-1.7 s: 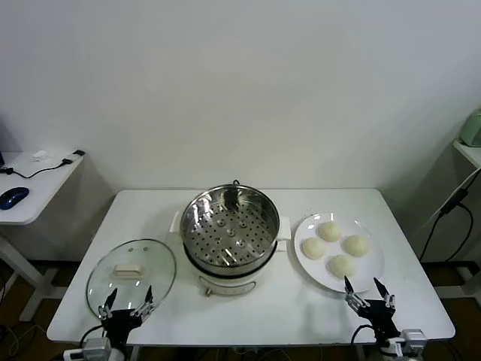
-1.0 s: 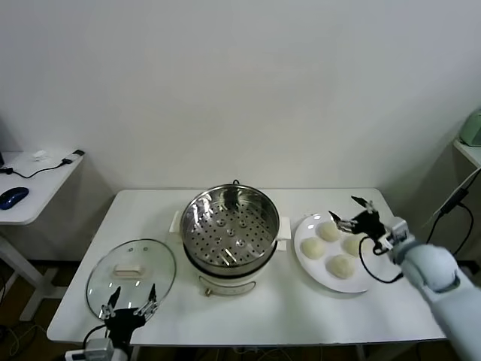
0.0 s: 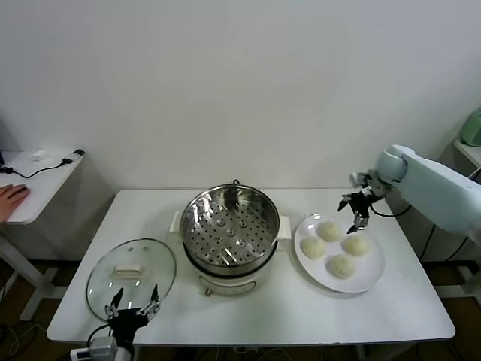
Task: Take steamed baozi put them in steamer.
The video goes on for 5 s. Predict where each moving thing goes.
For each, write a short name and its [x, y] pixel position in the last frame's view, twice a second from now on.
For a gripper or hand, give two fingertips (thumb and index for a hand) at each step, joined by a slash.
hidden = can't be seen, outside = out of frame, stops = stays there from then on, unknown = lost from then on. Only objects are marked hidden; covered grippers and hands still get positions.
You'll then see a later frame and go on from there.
white baozi: [329, 232] [329, 230] [329, 229] [327, 215] [276, 188] [247, 206] [238, 213] [234, 211] stops
human hand: [12, 185]/[26, 185] [10, 186]/[24, 186] [9, 187]/[22, 187] [7, 187]/[20, 187] [8, 185]/[22, 185] [8, 185]/[21, 185] [4, 185]/[17, 186] [2, 187]/[16, 186] [2, 188]/[15, 186] [5, 187]/[17, 186] [6, 186]/[19, 186]
robot's left gripper: [123, 288]/[156, 285] [127, 288]/[159, 285] [130, 287]/[162, 284] [131, 285]/[163, 282] [131, 286]/[164, 283] [132, 287]/[165, 284] [133, 288]/[166, 286] [132, 288]/[165, 286] [132, 286]/[165, 284] [130, 289]/[163, 286] [131, 293]/[164, 291]
robot's right gripper: [338, 215]/[345, 237] [330, 219]/[334, 241] [333, 221]/[335, 238] [316, 187]/[322, 204] [247, 184]/[267, 198] [233, 205]/[254, 212] [226, 205]/[246, 212] [225, 196]/[251, 206] [296, 178]/[315, 200] [326, 220]/[334, 246] [320, 235]/[324, 259]

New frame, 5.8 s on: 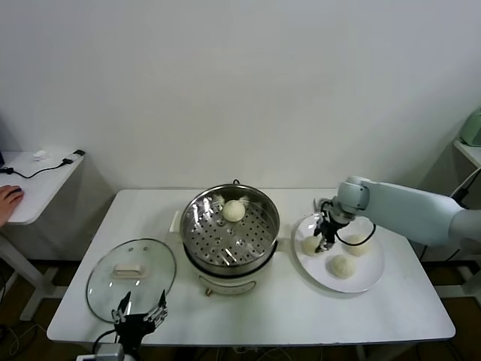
white baozi: [313, 246] [281, 204] [236, 205] [212, 225] [209, 230] stops
white baozi: [342, 265] [342, 265] [342, 265] [342, 265] [342, 265] [342, 265] [342, 265] [342, 265] [342, 265] [338, 241] [277, 205]
robot's right gripper: [318, 226]/[321, 241] [277, 179]/[279, 197] [222, 205]/[223, 224] [214, 220]/[214, 238] [213, 212]/[214, 239] [288, 195]/[296, 222] [343, 233]/[352, 260] [346, 251]/[351, 277] [343, 256]/[346, 276] [335, 224]/[340, 242] [256, 190]/[270, 207]

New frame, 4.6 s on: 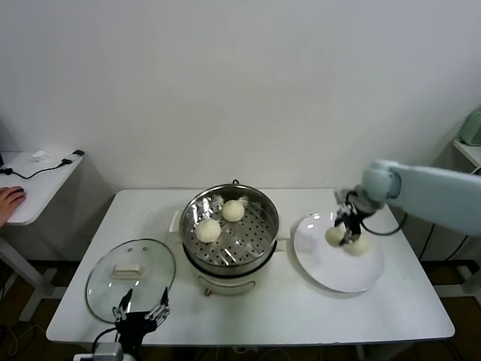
white baozi: [337, 236] [262, 197] [236, 245] [228, 253] stops
white baozi: [356, 245] [356, 245] [356, 245] [356, 245] [356, 245] [356, 245] [356, 245] [356, 245] [348, 238] [309, 207] [276, 186]
robot's left gripper: [132, 289]/[166, 287] [131, 289]/[165, 287] [129, 292]/[163, 289] [129, 291]/[163, 289] [129, 289]/[164, 287] [129, 291]/[164, 289] [129, 297]/[163, 295] [129, 300]/[163, 297] [129, 298]/[163, 296] [132, 292]/[166, 290] [135, 288]/[168, 287]
robot's right gripper: [325, 207]/[331, 225] [244, 201]/[261, 216] [224, 245]/[246, 251] [211, 252]/[240, 257] [252, 204]/[280, 219] [346, 202]/[361, 228] [363, 226]/[372, 251] [357, 233]/[364, 256] [357, 236]/[361, 252] [329, 190]/[332, 206] [265, 187]/[268, 205]

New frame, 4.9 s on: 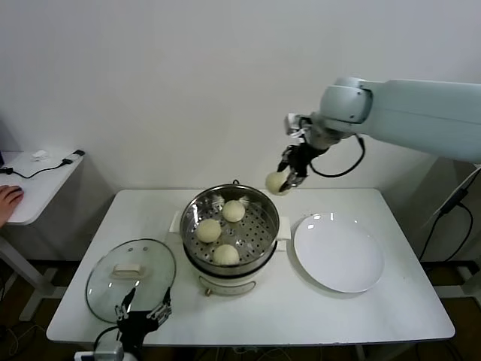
white baozi: [278, 183] [270, 200] [261, 218] [255, 232] stops
robot's left gripper: [135, 288]/[169, 287] [134, 288]/[167, 287] [134, 288]/[167, 286] [133, 285]/[166, 283] [124, 276]/[158, 273] [118, 268]/[153, 267] [98, 263]/[135, 265] [100, 265]/[124, 277] [113, 263]/[125, 276] [119, 256]/[126, 269] [124, 260]/[127, 265]
robot's right gripper: [273, 179]/[275, 198] [257, 213]/[260, 231] [256, 219]/[258, 243] [250, 191]/[250, 218] [285, 135]/[269, 158] [337, 160]/[312, 173] [354, 241]/[328, 246] [354, 259]/[327, 262] [355, 267]/[328, 269] [353, 271]/[325, 273] [349, 273]/[322, 276]

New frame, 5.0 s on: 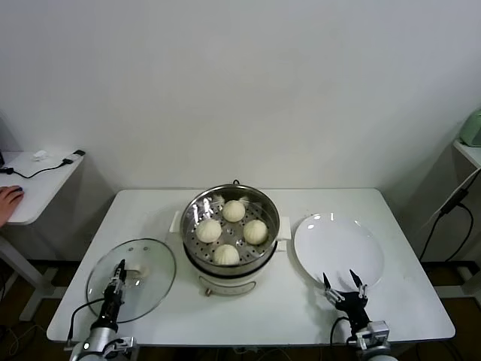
glass lid with white handle: [131, 280] [122, 270] [117, 242] [154, 224] [182, 224] [211, 224] [233, 224] stops
robot's left gripper: [124, 260]/[127, 265] [118, 255]/[119, 256] [100, 220]/[102, 221] [149, 200]/[150, 202] [199, 197]/[200, 199] [228, 197]/[228, 199] [228, 200]/[229, 202] [223, 201]/[224, 203] [225, 199]/[228, 211] [209, 192]/[224, 213] [132, 209]/[166, 220]
robot's right gripper: [349, 273]/[322, 276] [353, 273]/[326, 276] [359, 277]/[331, 280] [360, 277]/[332, 281] [363, 274]/[334, 277] [371, 272]/[342, 274] [377, 267]/[347, 269] [377, 263]/[347, 264] [372, 262]/[343, 264] [371, 262]/[341, 264] [369, 261]/[339, 262]

